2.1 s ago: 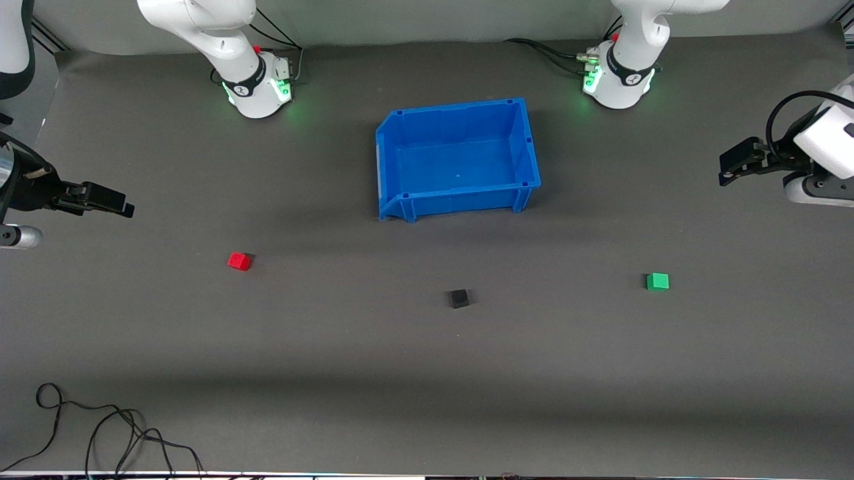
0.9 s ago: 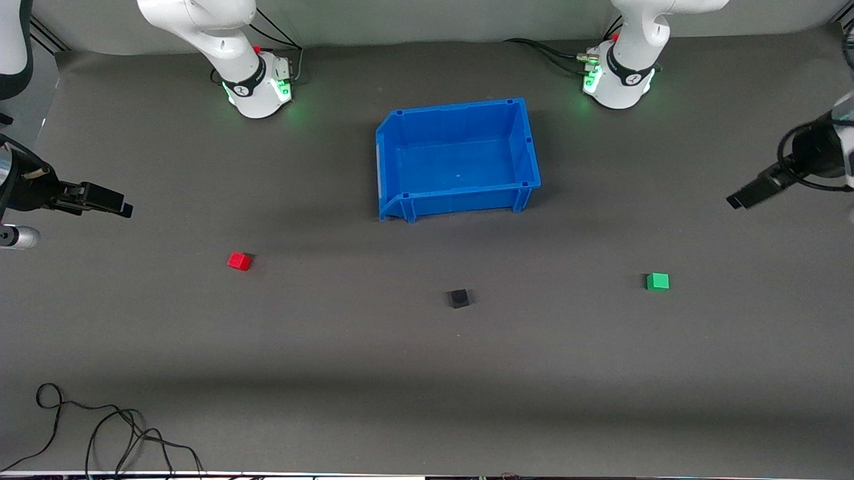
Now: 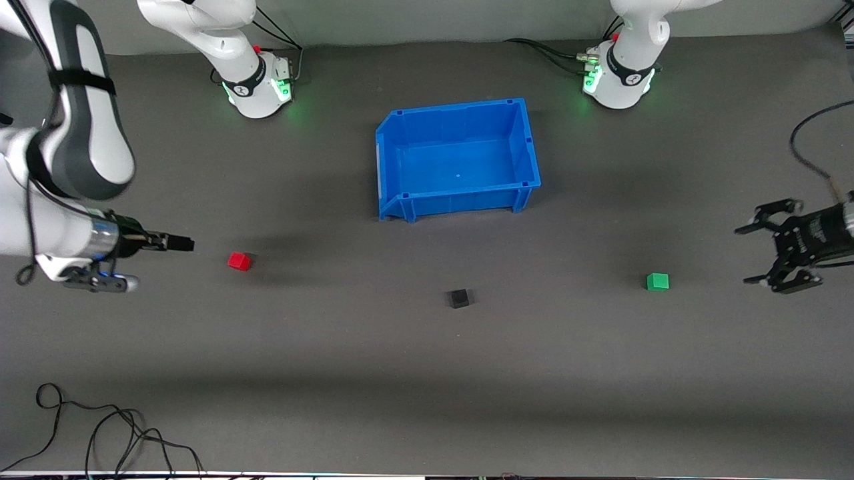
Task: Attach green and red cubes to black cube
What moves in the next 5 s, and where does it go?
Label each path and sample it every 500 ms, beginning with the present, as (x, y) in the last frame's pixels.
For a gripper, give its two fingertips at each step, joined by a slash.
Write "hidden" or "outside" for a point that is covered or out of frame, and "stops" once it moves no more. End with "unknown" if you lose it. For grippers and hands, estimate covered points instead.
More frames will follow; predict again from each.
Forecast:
red cube: (240, 261) (240, 261) (240, 261) (240, 261) (240, 261) (237, 261) (237, 261) (239, 272) (277, 285) (327, 303) (365, 303)
green cube: (658, 281) (658, 281) (658, 281) (658, 281) (659, 282) (662, 290) (655, 312) (612, 323) (580, 334) (531, 329) (499, 312)
robot's left gripper: (747, 279)/(739, 234) (707, 302)/(695, 263) (673, 303)/(664, 268) (666, 301)/(658, 268) (662, 296)/(657, 273) (666, 300)/(662, 286) (659, 323)/(654, 307) (610, 334)/(604, 318) (584, 345)/(578, 330) (535, 341)/(530, 327) (499, 321)/(497, 307)
robot's right gripper: (153, 242)/(190, 245) (186, 261)/(220, 265) (218, 266)/(250, 271) (223, 268)/(254, 273) (226, 264)/(253, 269) (224, 264)/(244, 268) (228, 266)/(241, 268) (233, 275)/(244, 280) (272, 286)/(281, 295) (324, 301)/(327, 315) (360, 298)/(361, 313)

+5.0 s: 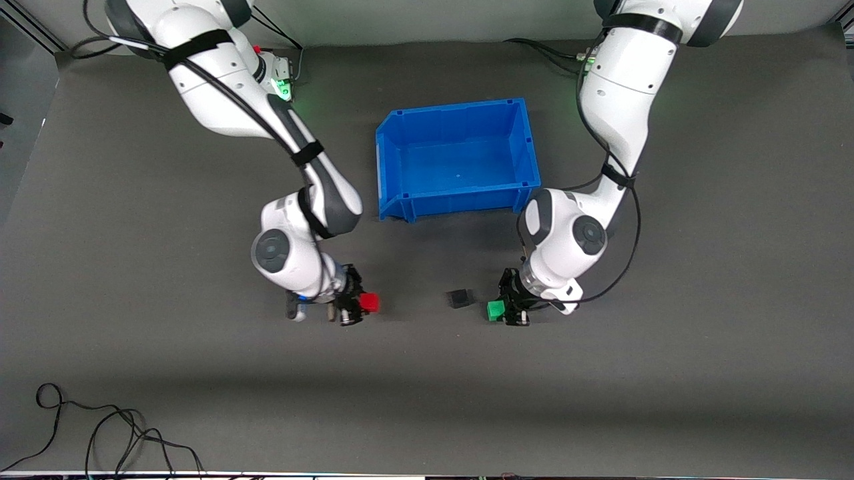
red cube: (368, 303) (407, 300) (429, 295) (432, 293) (439, 294) (442, 297) stops
green cube: (496, 311) (490, 302) (494, 295) (487, 295) (482, 294) (477, 292) (473, 293) (472, 297) stops
robot's left gripper: (498, 319)/(496, 306) (493, 311)/(490, 298) (495, 303)/(492, 290) (490, 304)/(487, 290) (485, 302)/(482, 289) (480, 300)/(477, 287) (475, 301)/(472, 288) (475, 306)/(473, 293) (477, 316)/(473, 289) (524, 334)/(516, 299) (611, 326)/(616, 287)
robot's right gripper: (365, 298)/(365, 313) (402, 295)/(402, 310) (423, 291)/(423, 306) (427, 289)/(427, 304) (436, 289)/(436, 304) (438, 294)/(438, 308) (438, 294)/(438, 308) (438, 294)/(438, 308) (438, 294)/(438, 310) (438, 293)/(439, 327) (375, 286)/(382, 327)

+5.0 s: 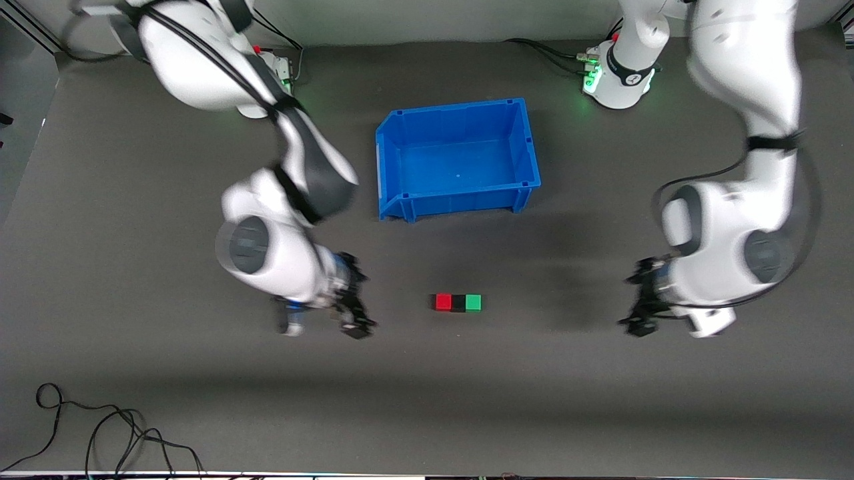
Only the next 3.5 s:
robot's left gripper: (621, 323)/(628, 284) (708, 262)/(737, 233) (728, 227)/(776, 219) (721, 212)/(776, 209) (727, 211)/(781, 209) (718, 202)/(774, 202) (722, 190)/(778, 191) (725, 187)/(782, 189)
robot's right gripper: (363, 282)/(371, 324) (245, 237)/(264, 279) (112, 206)/(145, 229) (39, 202)/(85, 208) (57, 211)/(103, 216) (71, 211)/(118, 215) stops

